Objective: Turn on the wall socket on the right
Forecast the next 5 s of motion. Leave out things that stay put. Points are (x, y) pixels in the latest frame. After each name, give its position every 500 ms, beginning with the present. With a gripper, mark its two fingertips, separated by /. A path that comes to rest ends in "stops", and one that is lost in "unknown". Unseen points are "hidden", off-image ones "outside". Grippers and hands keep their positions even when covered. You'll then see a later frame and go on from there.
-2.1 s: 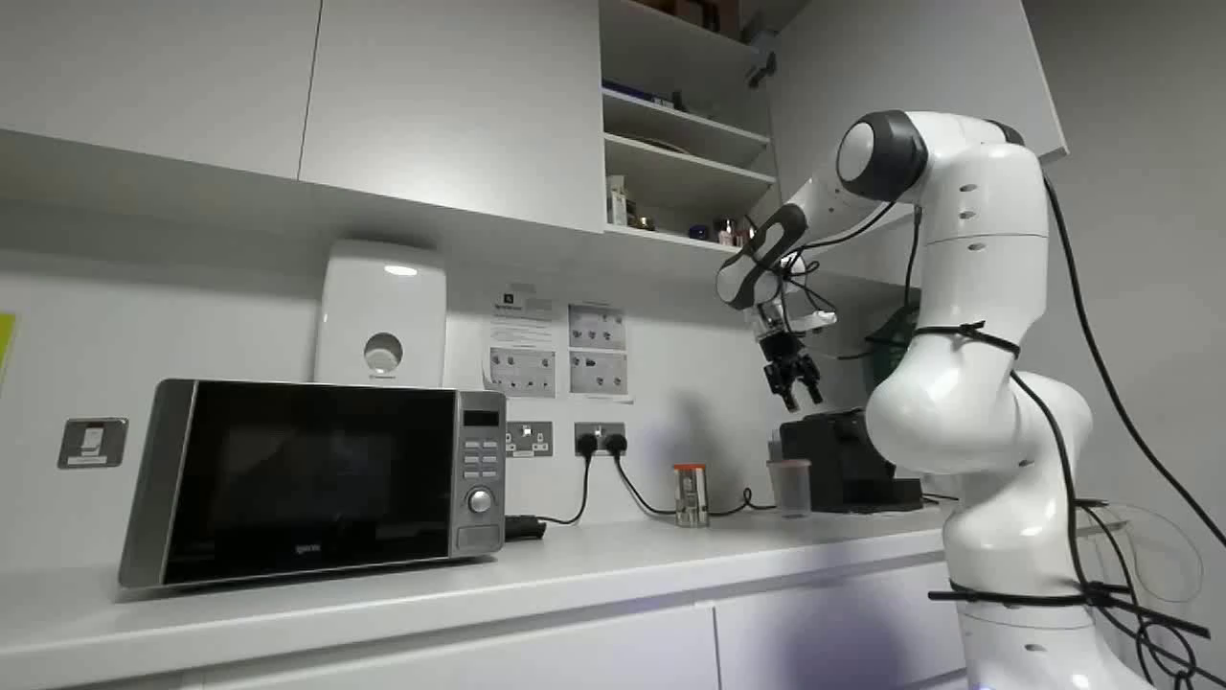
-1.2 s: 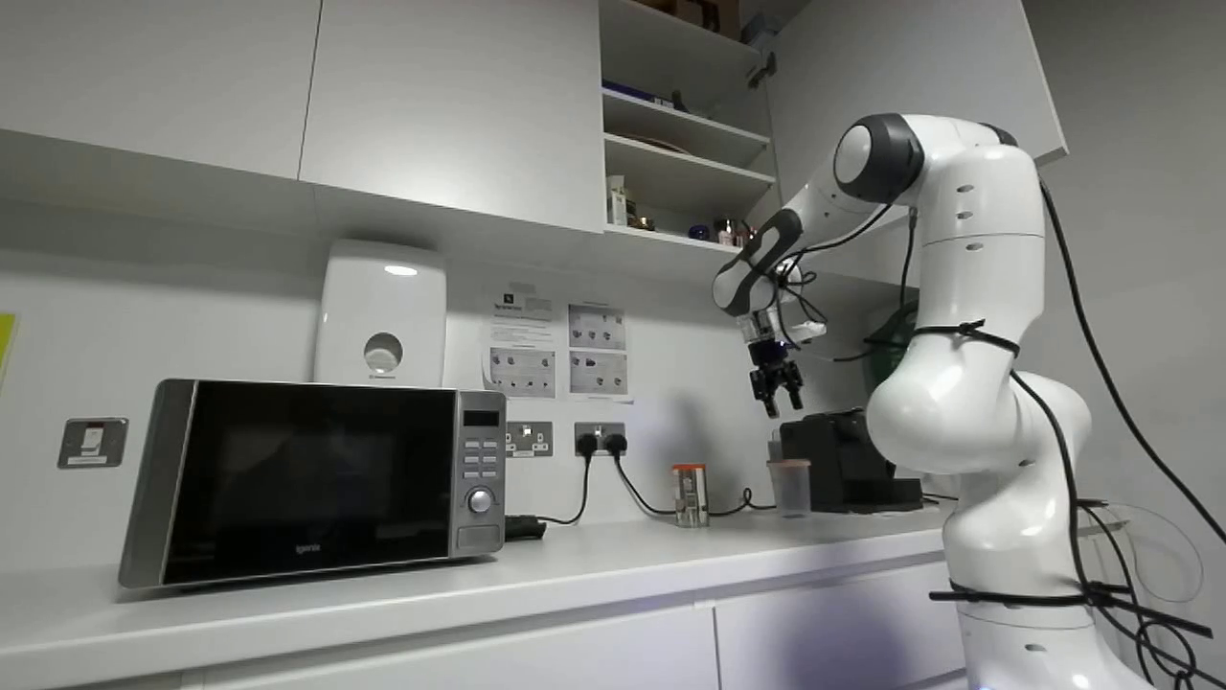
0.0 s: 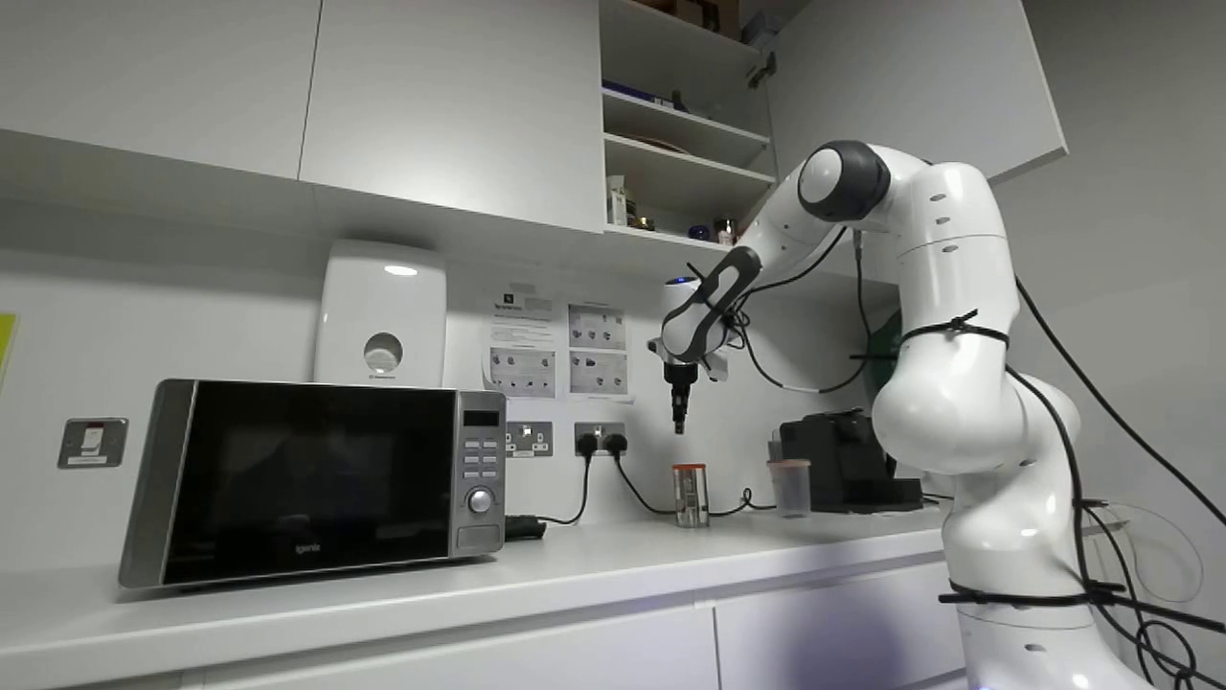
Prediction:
gripper: (681, 413)/(679, 432) (678, 415)/(680, 433) (673, 409)/(681, 431) (645, 417)/(661, 443) (615, 397)/(627, 427) (626, 414)/(631, 447) (626, 394)/(631, 428) (631, 399)/(634, 434) (631, 399)/(634, 434) (627, 403)/(631, 438) (613, 430)/(620, 464)

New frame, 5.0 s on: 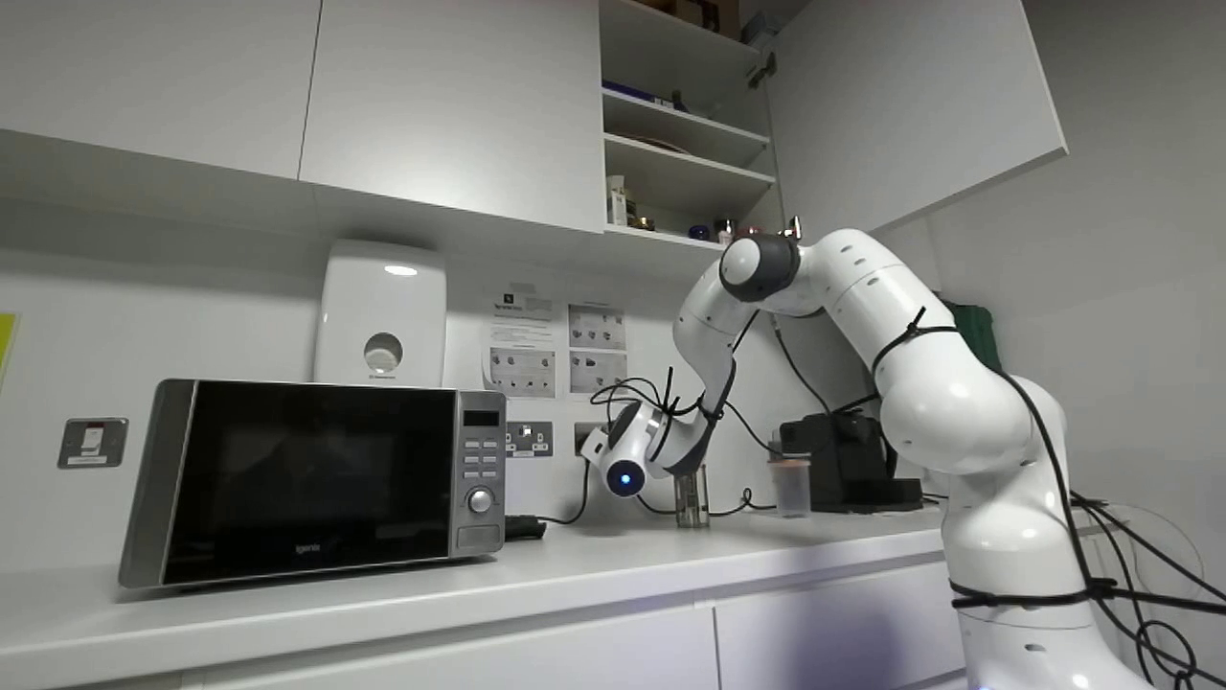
gripper: (613, 430)/(620, 464) (609, 431)/(619, 461) (599, 415)/(613, 442) (598, 429)/(610, 459) (601, 418)/(608, 439) (600, 427)/(602, 430) stops

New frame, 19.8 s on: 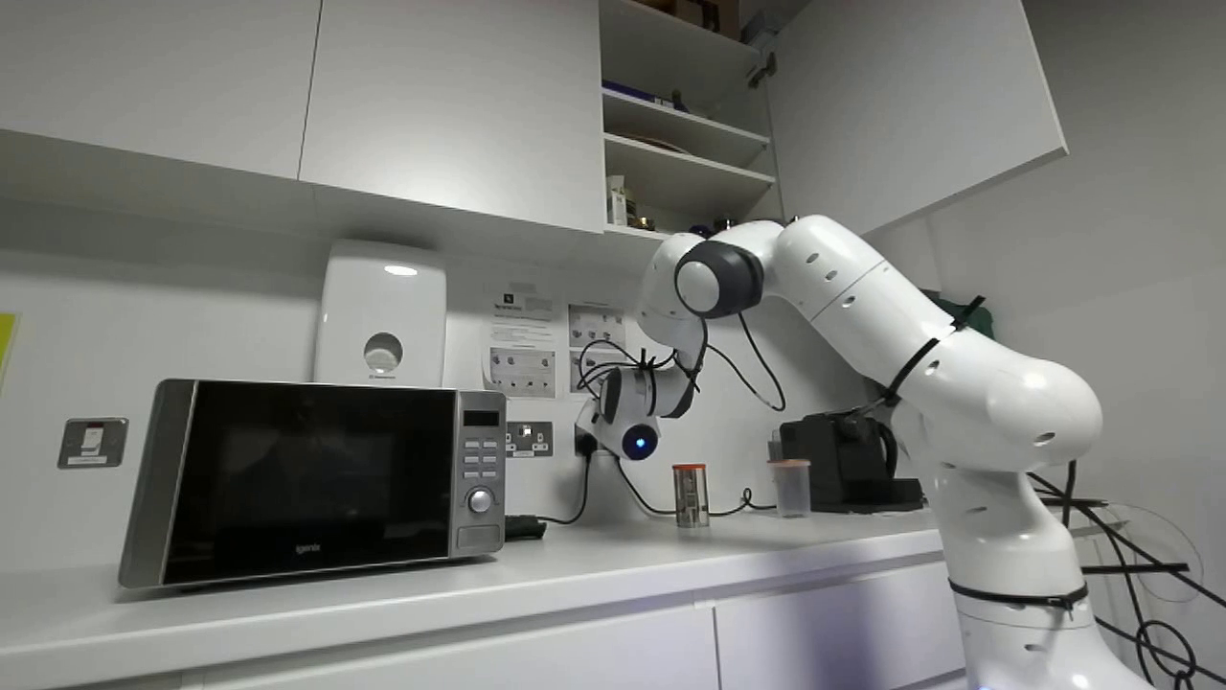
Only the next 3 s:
gripper: (594, 417)/(594, 418) (605, 434)/(605, 434) (606, 447)/(609, 455) (617, 450)/(623, 475) (623, 453)/(629, 486) (622, 456)/(620, 489) (631, 470)/(627, 499)

